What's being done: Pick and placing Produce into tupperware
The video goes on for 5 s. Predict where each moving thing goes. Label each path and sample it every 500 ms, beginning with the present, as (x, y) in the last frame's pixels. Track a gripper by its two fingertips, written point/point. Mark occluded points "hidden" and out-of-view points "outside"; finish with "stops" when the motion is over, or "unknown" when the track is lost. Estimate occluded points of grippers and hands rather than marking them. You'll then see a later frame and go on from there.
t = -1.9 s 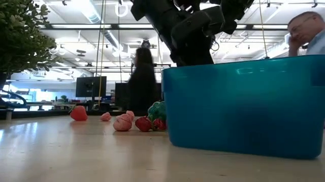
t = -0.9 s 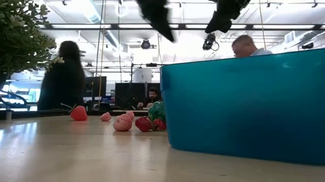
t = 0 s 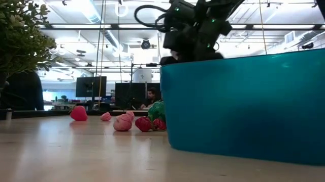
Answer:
teal plastic tupperware: (255, 107) (255, 107) (272, 79) (272, 92) (272, 105) (272, 108) (269, 108) (267, 108) stops
green bell pepper: (161, 113) (161, 113) (157, 113) (154, 113) (150, 113) (150, 113) (150, 113) (154, 113) (165, 99) (211, 65) (274, 72)
robot's right gripper: (179, 100)/(165, 96) (174, 105)/(156, 99) (162, 111)/(146, 105) (162, 110)/(148, 103) (155, 99)/(142, 94) (165, 100)/(146, 95) (151, 107)/(133, 100) (154, 116)/(138, 112) (155, 95)/(144, 93) (210, 51)/(202, 59) (303, 71)/(274, 85)

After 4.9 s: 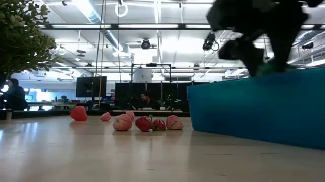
robot's left gripper: outside outside outside outside outside (106, 41)/(107, 40) (94, 64)/(94, 61) (71, 99)/(68, 98) (82, 101)/(81, 101) (83, 102)/(81, 101) (88, 104)/(83, 102)
robot's right gripper: (286, 71)/(262, 82) (309, 64)/(269, 83) (312, 87)/(270, 106) (292, 81)/(249, 100) (226, 60)/(210, 68) (198, 70)/(194, 70) (195, 49)/(197, 50) (200, 28)/(206, 29) (199, 32)/(204, 32) stops

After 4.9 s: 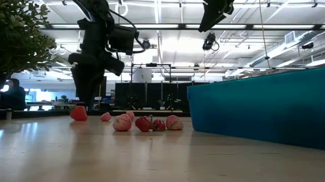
red strawberry: (79, 113) (79, 113) (80, 114) (81, 114) (86, 112) (135, 80) (191, 53) hidden hidden hidden hidden
robot's left gripper: (89, 103)/(84, 101) (84, 111)/(79, 112) (76, 118)/(71, 119) (80, 118)/(74, 120) (81, 118)/(78, 119) (130, 90)/(130, 89) (195, 44)/(195, 38) (234, 76)/(239, 72) (233, 90)/(241, 84) (230, 73)/(236, 67) (154, 44)/(154, 46)
robot's right gripper: (199, 32)/(203, 32) (199, 32)/(203, 32) (199, 32)/(203, 32) (199, 32)/(203, 32) (199, 32)/(203, 32) (200, 32)/(203, 31) (201, 37)/(205, 36) (202, 40)/(207, 38) (202, 40)/(207, 38) (202, 40)/(207, 38) (206, 41)/(209, 44)

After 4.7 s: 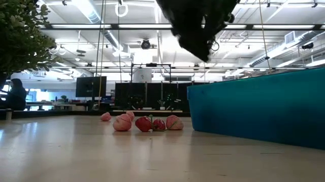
teal plastic tupperware: (267, 109) (267, 109) (267, 109) (267, 109) (267, 109) (267, 109) (269, 109) (277, 108) stops
robot's left gripper: (207, 62)/(208, 57) (149, 28)/(151, 29) (125, 9)/(127, 9) (122, 12)/(124, 12) stops
robot's right gripper: (202, 40)/(206, 40) (206, 46)/(208, 50) (188, 23)/(181, 39) (157, 30)/(152, 45) (152, 87)/(148, 97) (163, 94)/(156, 104) (178, 106)/(171, 111) (177, 109)/(172, 113) (169, 119)/(164, 119) (172, 120)/(168, 120) (182, 125)/(179, 124)

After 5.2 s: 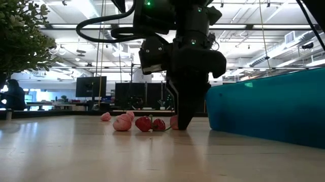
pink wrinkled fruit: (178, 122) (207, 101) (235, 79) hidden hidden hidden hidden hidden hidden hidden hidden
robot's left gripper: (123, 13)/(124, 13) (123, 13)/(124, 13) (123, 13)/(124, 13) (123, 13)/(124, 13) (123, 13)/(125, 13) (128, 20)/(128, 18) (124, 82)/(122, 82) (128, 105)/(126, 106) (130, 105)/(124, 107) (133, 113)/(123, 118) (131, 113)/(124, 117)
robot's right gripper: (183, 130)/(181, 129) (182, 81)/(182, 83) (242, 57)/(240, 59) (252, 105)/(246, 103) (233, 58)/(232, 64) (204, 8)/(207, 14) (199, 9)/(204, 12) outside/(214, 0) stops

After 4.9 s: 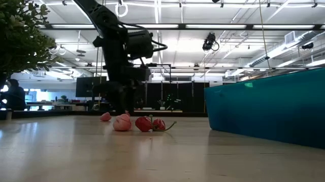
pink wrinkled fruit: (125, 116) (125, 116) (128, 115) (153, 103) (192, 65) hidden hidden hidden hidden hidden hidden
robot's left gripper: (132, 113)/(124, 117) (130, 112)/(124, 116) (127, 114)/(124, 116) (156, 105)/(156, 105) (201, 48)/(201, 48) (242, 68)/(243, 67) (239, 89)/(241, 89) (190, 67)/(188, 68) (118, 98)/(114, 100) (103, 113)/(100, 116) (109, 115)/(105, 119)

